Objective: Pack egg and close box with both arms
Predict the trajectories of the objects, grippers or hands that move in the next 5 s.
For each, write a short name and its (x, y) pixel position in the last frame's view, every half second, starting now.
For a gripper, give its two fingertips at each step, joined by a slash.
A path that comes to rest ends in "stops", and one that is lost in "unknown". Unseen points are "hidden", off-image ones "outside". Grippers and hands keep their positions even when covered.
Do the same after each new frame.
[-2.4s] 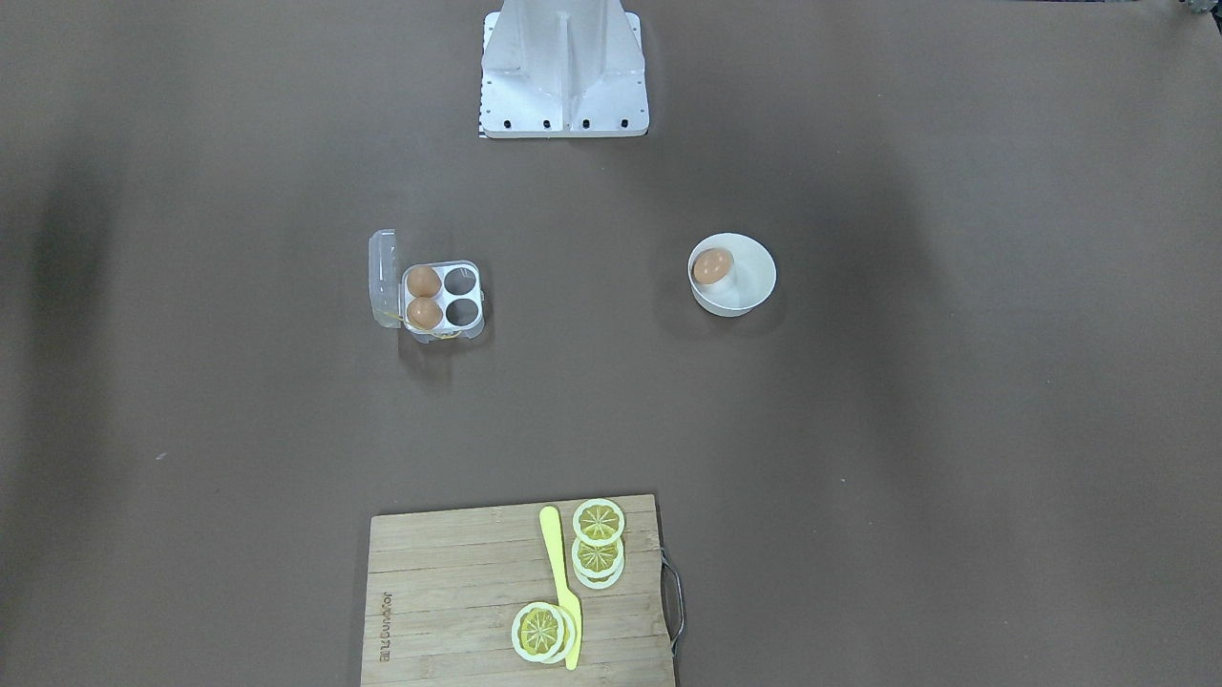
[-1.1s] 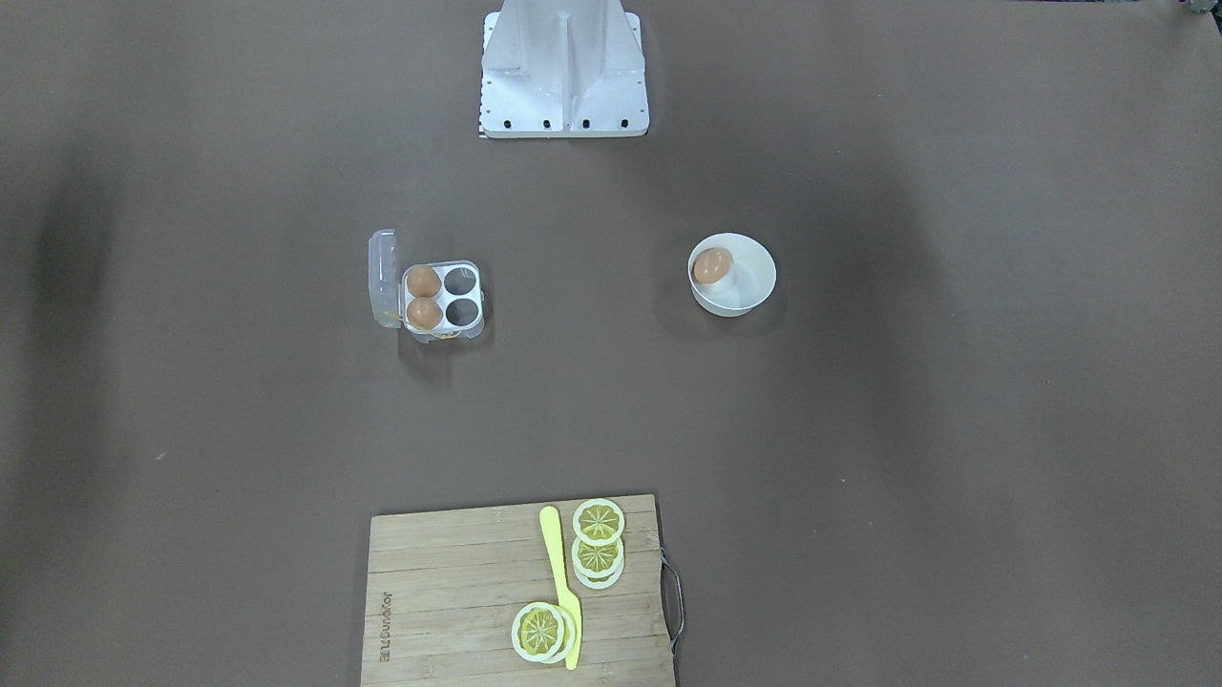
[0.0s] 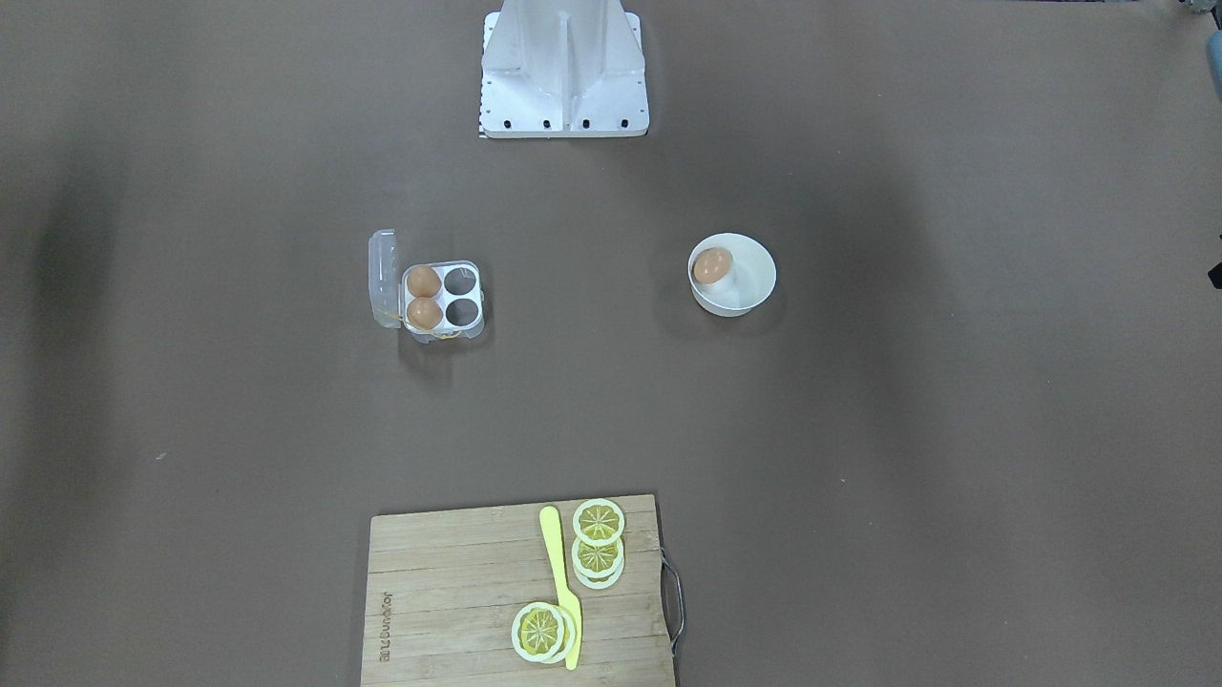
brown egg: (712, 265) (712, 265) (712, 265) (712, 265) (712, 265) (712, 265) (712, 265) (712, 266) (712, 267) (687, 272) (658, 277)
robot's left gripper: outside/(1216, 283) (1214, 298)/(1136, 276) (969, 293)/(904, 260) (800, 281)/(752, 250) (759, 280)/(721, 253) (744, 278)/(710, 253) (738, 277)/(704, 253) (736, 279)/(704, 255) (732, 279)/(701, 256) (722, 274)/(698, 256) (703, 272)/(676, 254)

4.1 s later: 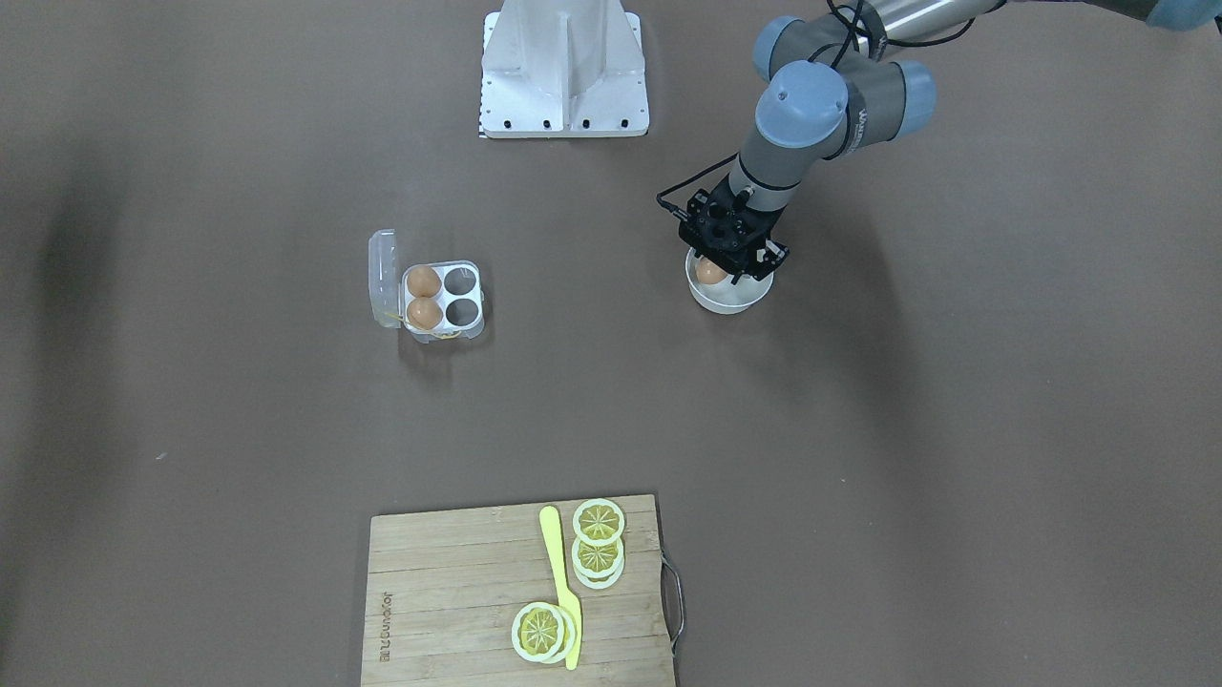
brown egg: (712, 267) (684, 272) (655, 277) (626, 282) (571, 276) (518, 270) (487, 267) (472, 270) (458, 269) stops
robot's left gripper: (731, 279)/(701, 256) (721, 273)/(696, 256) (699, 274)/(672, 255) (645, 293)/(618, 271) (576, 284)/(551, 258) (531, 280)/(507, 256) (500, 281)/(476, 257) (483, 277)/(458, 254) (470, 281)/(445, 260) (463, 284)/(438, 262) (461, 286)/(439, 264)

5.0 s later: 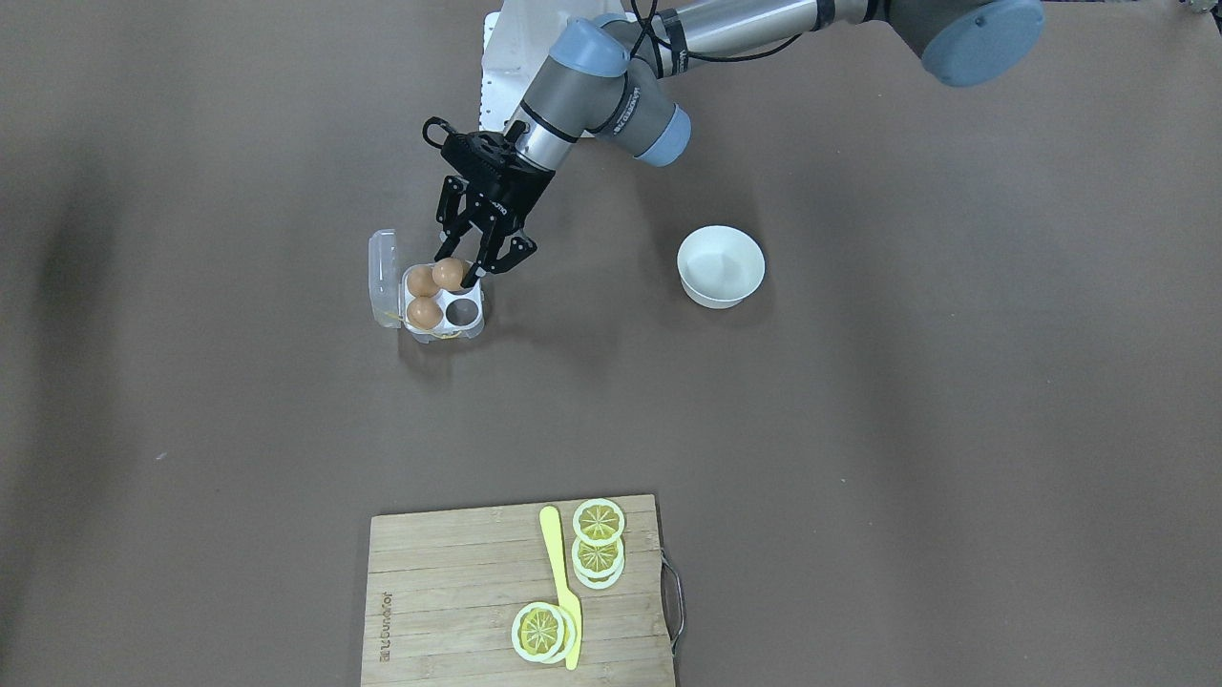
robot's left gripper: (461, 286)/(439, 264) (457, 281)/(434, 258) (460, 282)/(418, 240) (463, 285)/(414, 237) (627, 371)/(567, 333) (889, 399)/(822, 376) (1053, 374)/(990, 362) (1166, 345)/(1102, 337) (1178, 336)/(1116, 328) (1203, 331)/(1140, 323) outside/(1167, 307)
robot's right gripper: outside outside outside outside outside (46, 349)/outside (240, 316)/(202, 326) (369, 289)/(369, 289) (436, 268)/(436, 268) (354, 291)/(354, 291) (100, 325)/(100, 326)

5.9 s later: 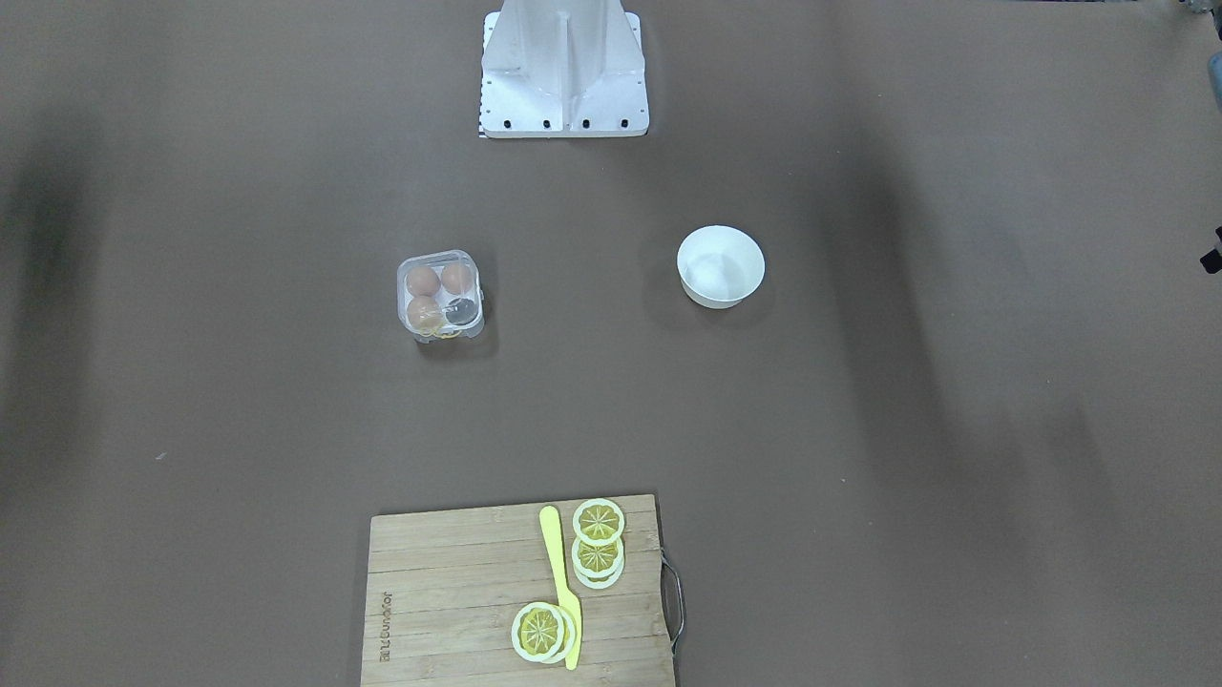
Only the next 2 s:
robot's left gripper: outside/(1207, 269) outside/(1216, 251) outside/(1219, 240) outside outside

